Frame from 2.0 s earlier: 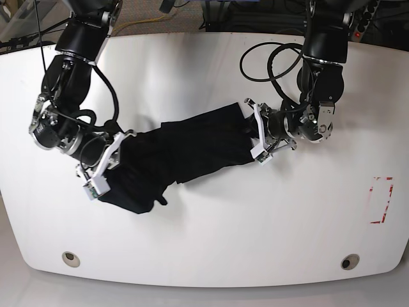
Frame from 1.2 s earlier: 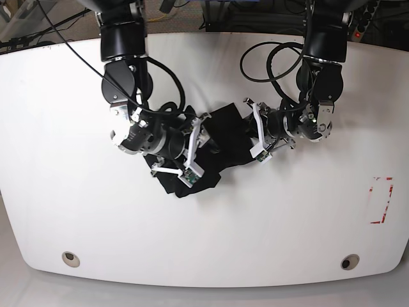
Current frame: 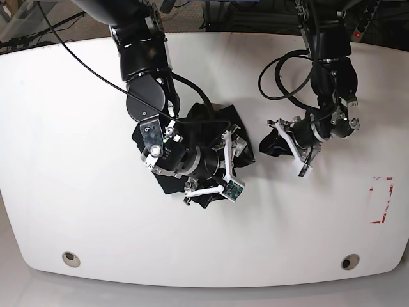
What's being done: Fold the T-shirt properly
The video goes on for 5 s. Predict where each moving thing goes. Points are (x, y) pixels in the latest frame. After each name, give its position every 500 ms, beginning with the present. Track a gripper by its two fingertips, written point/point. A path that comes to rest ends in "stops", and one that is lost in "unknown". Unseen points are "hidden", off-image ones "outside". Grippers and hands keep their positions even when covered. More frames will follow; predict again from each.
robot's left gripper: (268, 157)/(263, 155) (294, 154)/(289, 152) (300, 153)/(294, 151) (294, 151)/(288, 148) (293, 151)/(288, 149) (293, 148)/(288, 145) (293, 141)/(287, 138) (277, 151)/(272, 147) (281, 158)/(276, 154) stops
robot's right gripper: (247, 165)/(226, 191) (266, 148)/(251, 176) (258, 135)/(250, 166) (238, 134)/(226, 165) (238, 145)/(221, 174) (266, 134)/(251, 160) (257, 170)/(257, 170) (253, 171)/(235, 188) (205, 121)/(186, 137) (218, 99)/(200, 116) (218, 95)/(201, 110)

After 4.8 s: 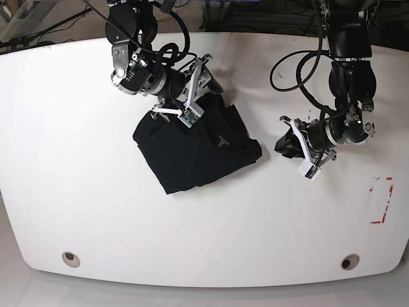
black T-shirt: (195, 145) (195, 145) (203, 142) (216, 136) (220, 133) (219, 133) (220, 134) (220, 136) (220, 135) (227, 136) (234, 137)
robot's left gripper: (283, 159)/(278, 155) (283, 158)/(277, 154) (283, 157)/(277, 154) (287, 159)/(281, 156) (296, 171)/(290, 168) (259, 177)/(255, 171) (237, 148)/(233, 142) (258, 169)/(254, 164) (281, 199)/(276, 193) (218, 141)/(214, 134) (244, 142)/(240, 137)
robot's right gripper: (218, 95)/(200, 110) (222, 102)/(215, 108) (232, 116)/(231, 117) (267, 117)/(264, 120) (268, 119)/(249, 140) (205, 158)/(191, 167) (194, 150)/(182, 156) (191, 150)/(179, 156) (192, 157)/(180, 168) (172, 157)/(159, 166) (184, 135)/(172, 144)

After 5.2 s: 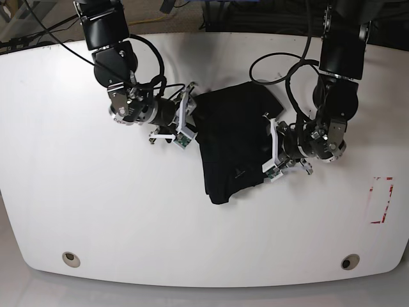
black T-shirt: (236, 138) (244, 138) (252, 139) (254, 139) (266, 141) (266, 141) (266, 141) (265, 138) (262, 139) stops
robot's left gripper: (264, 156)/(259, 151) (294, 189)/(289, 183) (271, 144)/(266, 138) (258, 127)/(253, 121) (288, 128)/(283, 122) (278, 136)/(273, 130) (259, 133)/(254, 127) (257, 133)/(252, 127) (265, 135)/(260, 129) (276, 158)/(266, 152) (278, 169)/(251, 165)
robot's right gripper: (203, 120)/(192, 132) (234, 112)/(224, 125) (213, 159)/(201, 171) (218, 150)/(206, 161) (215, 144)/(203, 155) (232, 184)/(219, 196) (254, 176)/(243, 185) (248, 152)/(238, 163) (241, 157)/(230, 167) (220, 197)/(208, 207) (181, 202)/(169, 209)

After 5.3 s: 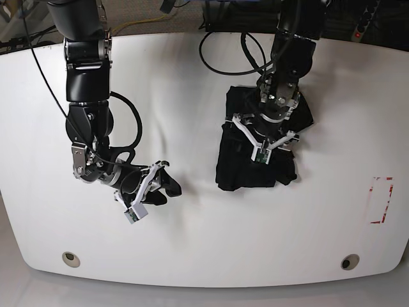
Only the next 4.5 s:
black T-shirt: (261, 139) (304, 147) (374, 132) (398, 122) stops
robot's left gripper: (269, 162)/(243, 157) (296, 162)/(274, 153) (397, 149)/(378, 138) outside/(399, 143) (378, 186)/(356, 177) (322, 174)/(297, 168) (309, 116)/(283, 108) (314, 55)/(287, 47) (312, 8)/outside outside
robot's right gripper: (176, 196)/(164, 202) (177, 195)/(164, 201) (176, 195)/(164, 201) (181, 193)/(168, 200) (164, 187)/(150, 196) (130, 162)/(115, 167) (120, 116)/(104, 118) (119, 65)/(104, 68) outside/(112, 0) outside

